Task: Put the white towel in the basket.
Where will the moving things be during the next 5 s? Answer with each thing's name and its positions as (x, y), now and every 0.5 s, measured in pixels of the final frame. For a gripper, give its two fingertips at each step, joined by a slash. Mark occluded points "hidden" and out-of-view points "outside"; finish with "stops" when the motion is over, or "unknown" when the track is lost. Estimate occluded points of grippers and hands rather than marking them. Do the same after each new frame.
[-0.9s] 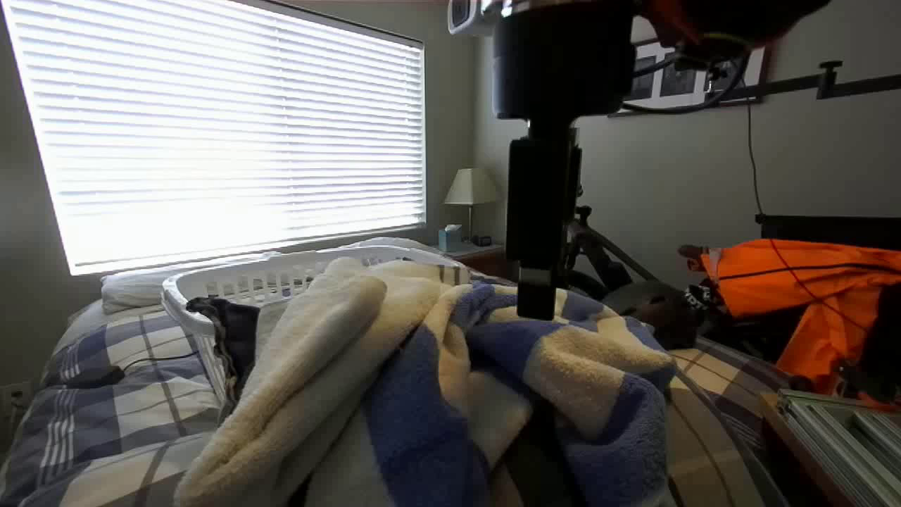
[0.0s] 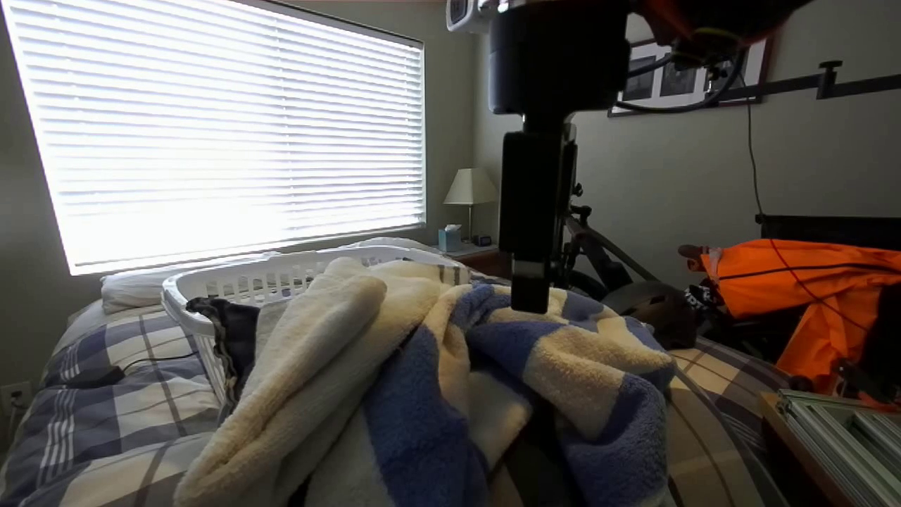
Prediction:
white towel: (315, 361) (315, 361) (315, 361) (315, 361) (318, 356) (308, 292) (312, 221) (311, 227) (311, 232) (312, 234) (323, 234)
gripper: (547, 260)/(530, 308) (482, 243)/(440, 275) (420, 289)/(353, 325) (378, 303)/(318, 328) (357, 304)/(342, 309) (307, 198)/(302, 198) (298, 94)/(293, 92) (293, 90)/(289, 89) (299, 89)/(294, 88) (295, 103)/(291, 101) (309, 97)/(306, 95)

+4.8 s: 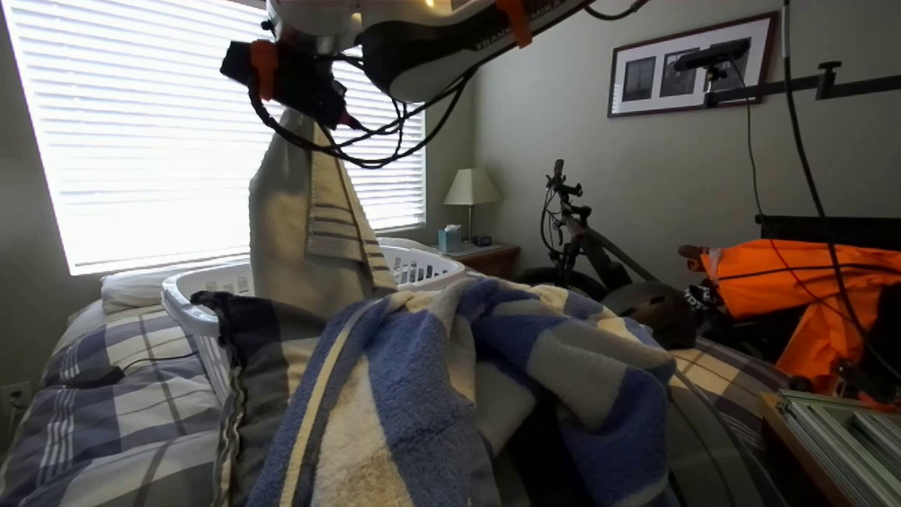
white towel: (313, 237) (340, 231) (363, 225) hidden hidden hidden hidden hidden hidden hidden hidden
gripper: (298, 104)/(295, 102) (335, 91)/(333, 89) (349, 102)/(347, 100) (343, 160)/(342, 158) (334, 176)/(317, 161) (312, 144)/(268, 118) (293, 177)/(246, 153) (312, 142)/(264, 127) (322, 107)/(277, 92) (369, 142)/(341, 133) (382, 152)/(358, 145)

